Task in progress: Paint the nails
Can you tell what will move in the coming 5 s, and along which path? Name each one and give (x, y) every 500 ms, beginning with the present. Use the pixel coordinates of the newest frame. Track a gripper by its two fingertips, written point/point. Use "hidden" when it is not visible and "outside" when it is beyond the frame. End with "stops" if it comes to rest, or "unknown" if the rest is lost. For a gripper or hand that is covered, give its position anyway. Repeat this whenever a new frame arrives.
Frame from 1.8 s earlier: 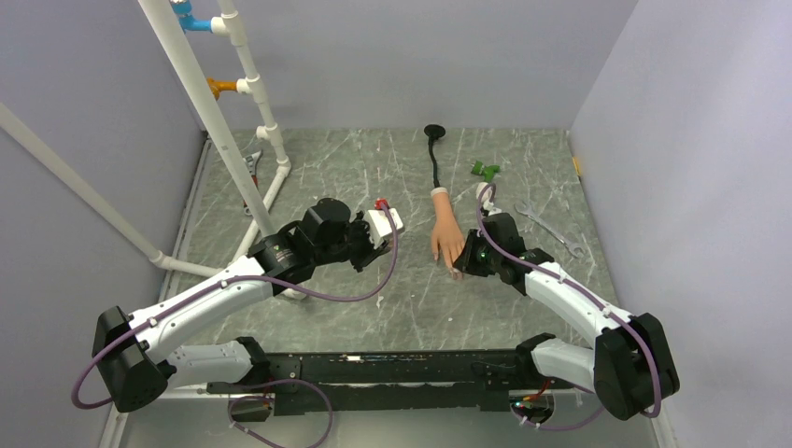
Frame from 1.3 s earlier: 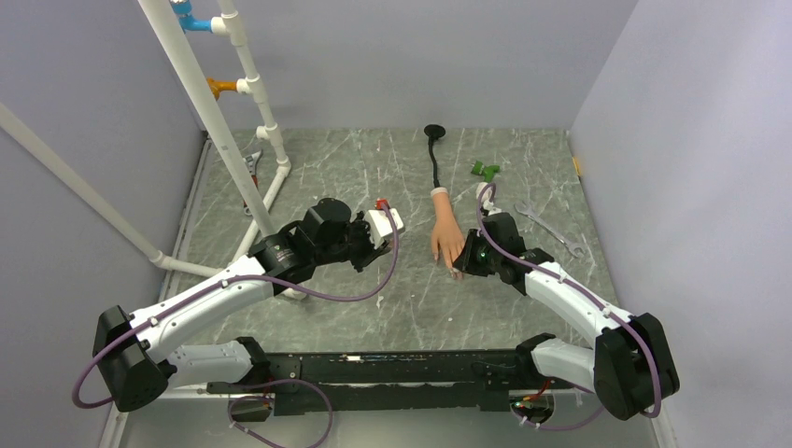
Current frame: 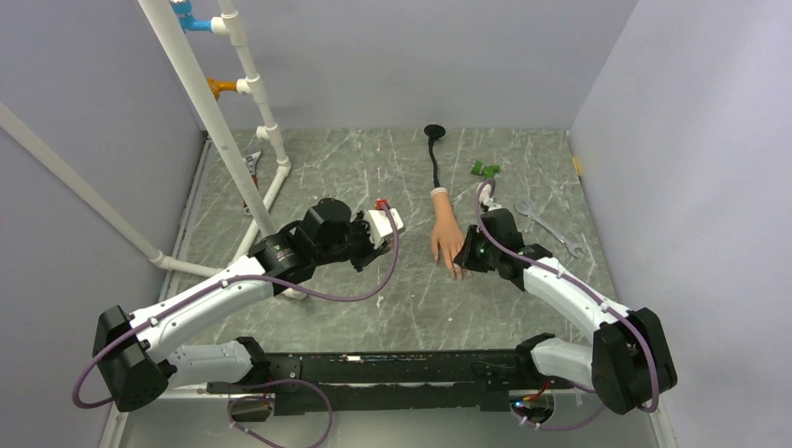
nail polish brush cap: (454, 261) (457, 268) (456, 271) (456, 268) (457, 264) (455, 261) (455, 261) (455, 262) (455, 260) (455, 255) (457, 238)
robot's right gripper: (458, 260)/(462, 260) (459, 265)/(464, 266) (459, 269)/(463, 270) (459, 267)/(463, 268) (461, 265)/(465, 266) (458, 259)/(462, 260) (458, 259)/(462, 260) (459, 263)/(463, 264) (460, 268)/(464, 269) (457, 255)/(461, 255) (459, 236)/(463, 236)

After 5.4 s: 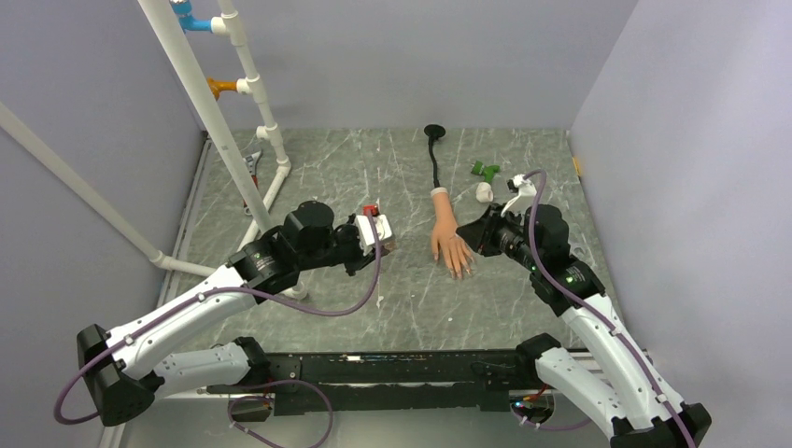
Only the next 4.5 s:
nail polish bottle: (387, 246) (392, 251) (394, 254) (395, 257) (397, 262) stops
nail polish brush cap: (458, 231) (456, 225) (451, 226) (443, 228) (431, 243) (420, 256) (416, 257) (415, 257) stops
robot's left gripper: (386, 244)/(388, 251) (389, 249)/(391, 257) (390, 253)/(392, 260) (393, 257)/(394, 265) (396, 265)/(397, 273) stops
robot's right gripper: (460, 228)/(464, 228) (457, 221)/(461, 220) (451, 222)/(454, 221) (444, 223)/(447, 221) (431, 237)/(433, 234) (419, 253)/(421, 249) (415, 254)/(417, 251) stops

